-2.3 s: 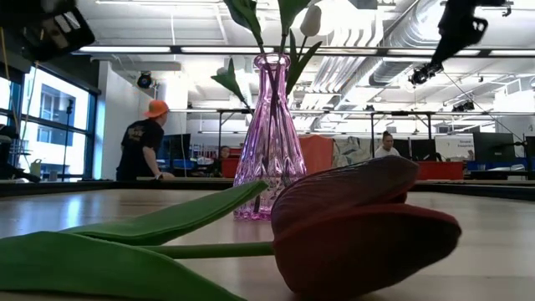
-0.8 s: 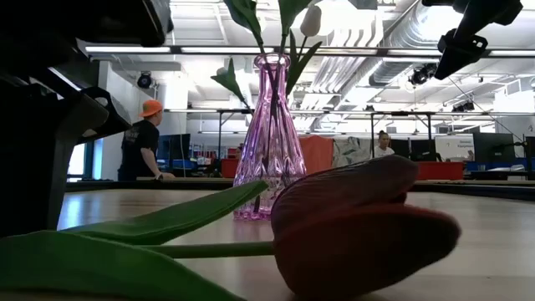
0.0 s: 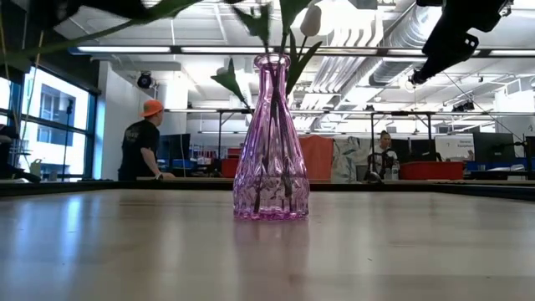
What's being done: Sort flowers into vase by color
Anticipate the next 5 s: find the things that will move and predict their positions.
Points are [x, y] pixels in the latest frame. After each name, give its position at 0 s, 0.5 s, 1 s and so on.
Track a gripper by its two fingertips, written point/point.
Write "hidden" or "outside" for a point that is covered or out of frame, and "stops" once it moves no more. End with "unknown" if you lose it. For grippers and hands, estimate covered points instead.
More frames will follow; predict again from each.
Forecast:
red tulip with green stem: [146, 15] hidden hidden hidden hidden [271, 42] [272, 66] [272, 71] stops
robot's left gripper: [150, 17]/[150, 17] outside outside outside outside outside outside [189, 7]/outside [180, 39]/[180, 38] [161, 66]/[161, 66] [159, 70]/[159, 70]
robot's right gripper: [425, 55]/[421, 78] [418, 56]/[420, 78] [409, 49]/[413, 72] [404, 50]/[412, 73] [403, 50]/[412, 73] [403, 50]/[412, 73] [404, 49]/[413, 73] [395, 38]/[406, 67] [396, 17]/[396, 20] [432, 14]/[432, 14] [462, 18]/[462, 18]

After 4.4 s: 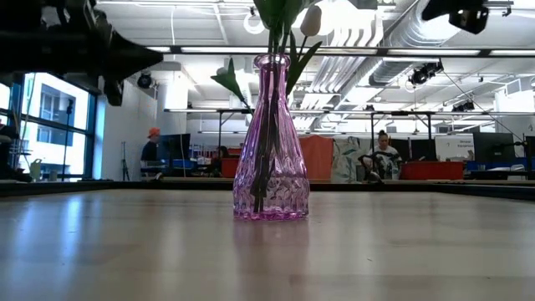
robot's left gripper: [165, 55]/[165, 55] [159, 70]/[159, 70] [159, 69]/[159, 69] [159, 69]/[159, 69] [159, 69]/[159, 69] [159, 70]/[159, 70] [159, 70]/[159, 70] [159, 70]/[159, 70] [146, 52]/[146, 52] [134, 30]/[134, 30] [134, 33]/[134, 33]
robot's right gripper: [421, 19]/[421, 20] [460, 18]/[460, 18] outside [419, 13]/[419, 13] [429, 32]/[429, 32] [430, 51]/[430, 51] [428, 72]/[428, 72] stops

